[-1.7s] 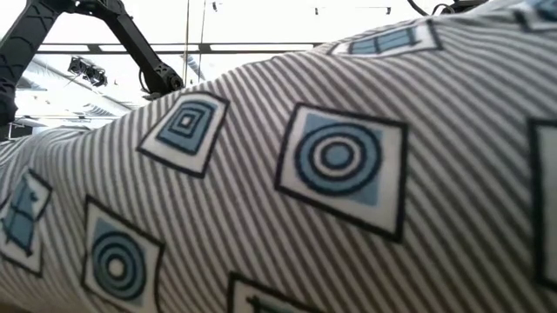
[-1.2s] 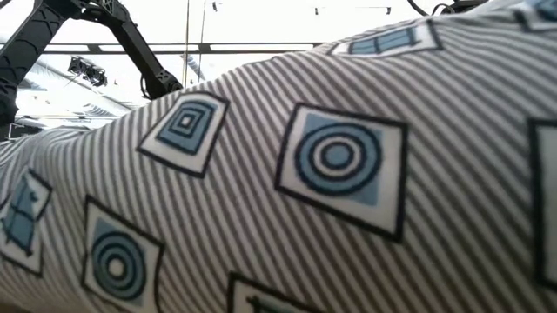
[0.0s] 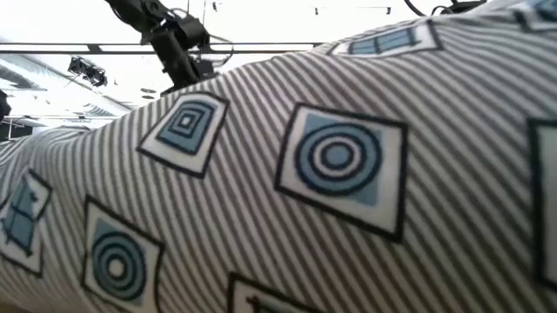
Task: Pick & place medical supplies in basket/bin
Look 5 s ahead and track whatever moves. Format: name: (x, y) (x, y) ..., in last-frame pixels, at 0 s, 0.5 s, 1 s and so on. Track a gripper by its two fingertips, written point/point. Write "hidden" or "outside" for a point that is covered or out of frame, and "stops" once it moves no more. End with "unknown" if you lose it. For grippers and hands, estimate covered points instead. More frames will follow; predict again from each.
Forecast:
small bottle with green contents: hidden hidden (197, 61) (124, 87) hidden hidden hidden hidden hidden hidden hidden
robot's left gripper: (205, 115)/(211, 114) (239, 65)/(241, 59) (205, 70)/(200, 61) (125, 85)/(108, 74) (91, 147)/(73, 140) (75, 193)/(32, 180) (116, 160)/(81, 146) (97, 157)/(96, 156) (100, 164)/(100, 164) (123, 139)/(123, 139) (77, 163)/(77, 163)

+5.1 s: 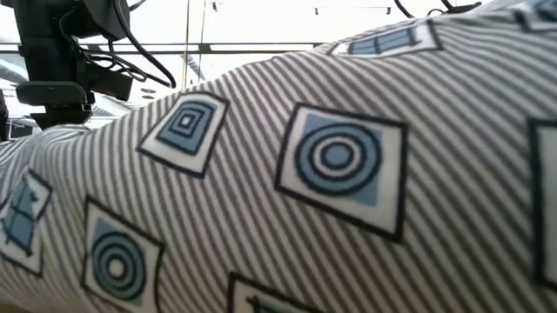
robot's left gripper: (77, 163)/(76, 164) (74, 169)/(70, 174) (71, 187)/(64, 193) (82, 191)/(76, 195) (76, 187)/(73, 189) (101, 145)/(99, 145) (112, 116)/(112, 116) (136, 132)/(135, 132) (204, 149)/(203, 149) (190, 158)/(183, 161) (190, 176)/(173, 184)
robot's right gripper: (345, 103)/(345, 106) (345, 104)/(345, 106) (345, 104)/(345, 106) (345, 104)/(345, 106) (345, 104)/(345, 106) (345, 104)/(345, 106) (345, 104)/(345, 106) (345, 103)/(345, 105) (345, 92)/(346, 94) (356, 71)/(357, 73) (357, 74)/(356, 76)

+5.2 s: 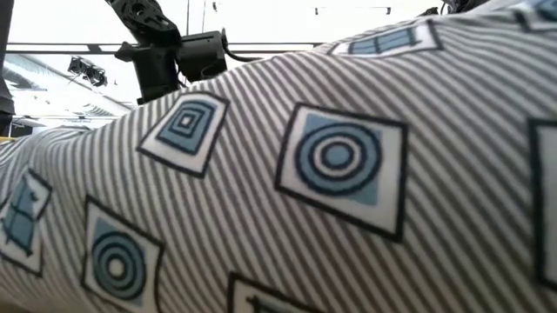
small bottle with pink contents: hidden hidden hidden hidden hidden (109, 58) (81, 125) hidden hidden hidden hidden
robot's left gripper: (195, 181)/(176, 189) (192, 192)/(174, 198) (186, 200)/(176, 204) (195, 163)/(188, 164) (196, 106)/(191, 100) (145, 65)/(127, 48) (99, 147)/(77, 137) (89, 174)/(57, 164) (112, 186)/(92, 189) (148, 147)/(135, 149) (121, 117)/(88, 104)

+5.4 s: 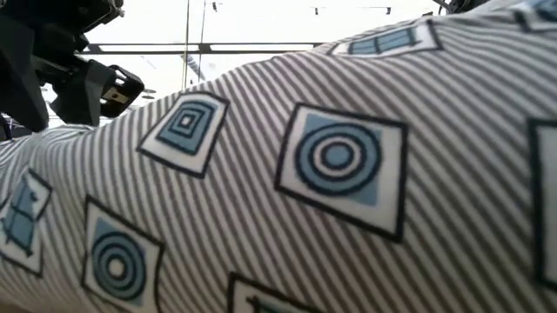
robot's left gripper: (94, 136)/(51, 127) (103, 155)/(21, 153) (102, 146)/(15, 144) (105, 189)/(8, 204) (44, 234)/outside (46, 229)/outside (95, 158)/(59, 160) (119, 139)/(107, 142) (112, 153)/(101, 156) (146, 153)/(131, 157) (230, 41)/(222, 25)

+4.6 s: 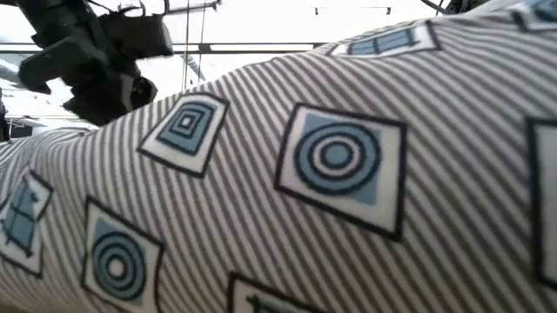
striped cloth with blue squares: (318, 183) (318, 183) (318, 183) (318, 183) (318, 183) (318, 180) (319, 179) (320, 179) (322, 178) (318, 150) (321, 143)
robot's left gripper: (162, 146)/(149, 150) (226, 23)/(216, 1) (175, 53)/(163, 35) (174, 62)/(162, 48) (174, 74)/(161, 63) stops
robot's right gripper: (359, 89)/(359, 92) (359, 86)/(358, 89) (363, 24)/(354, 32) (396, 14)/(373, 20) outside outside outside/(471, 29) outside/(431, 67) (453, 137)/(445, 133) (367, 17)/(366, 15) outside

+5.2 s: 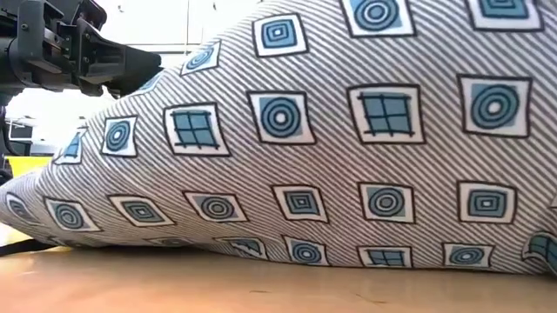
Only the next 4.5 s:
striped cloth with blue squares: (326, 148) (333, 157) (335, 159) (335, 159) (318, 151) (314, 158) (310, 164) (310, 181) (312, 201) (313, 217)
robot's right gripper: (345, 18)/(344, 16) outside outside outside/(535, 86) (494, 117)/(424, 53) (419, 84)/(384, 22) (382, 90)/(354, 27) outside outside (295, 209)/(295, 208)

